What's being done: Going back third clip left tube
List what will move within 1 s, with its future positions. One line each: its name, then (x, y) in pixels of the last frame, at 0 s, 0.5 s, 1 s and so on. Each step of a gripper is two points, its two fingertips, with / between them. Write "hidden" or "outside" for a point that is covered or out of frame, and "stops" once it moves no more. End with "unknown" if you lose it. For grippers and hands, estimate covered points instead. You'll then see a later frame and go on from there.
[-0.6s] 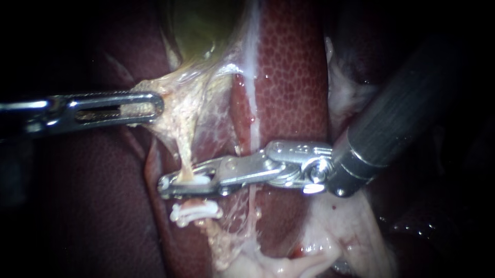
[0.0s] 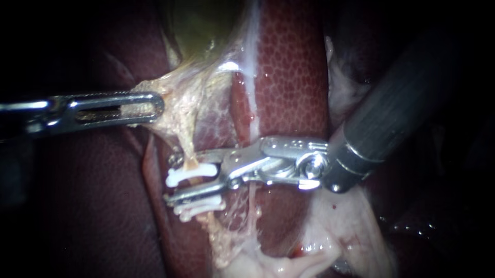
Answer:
right gripper: (171, 161)/(166, 200) (227, 144)/(226, 185) (285, 127)/(287, 173)

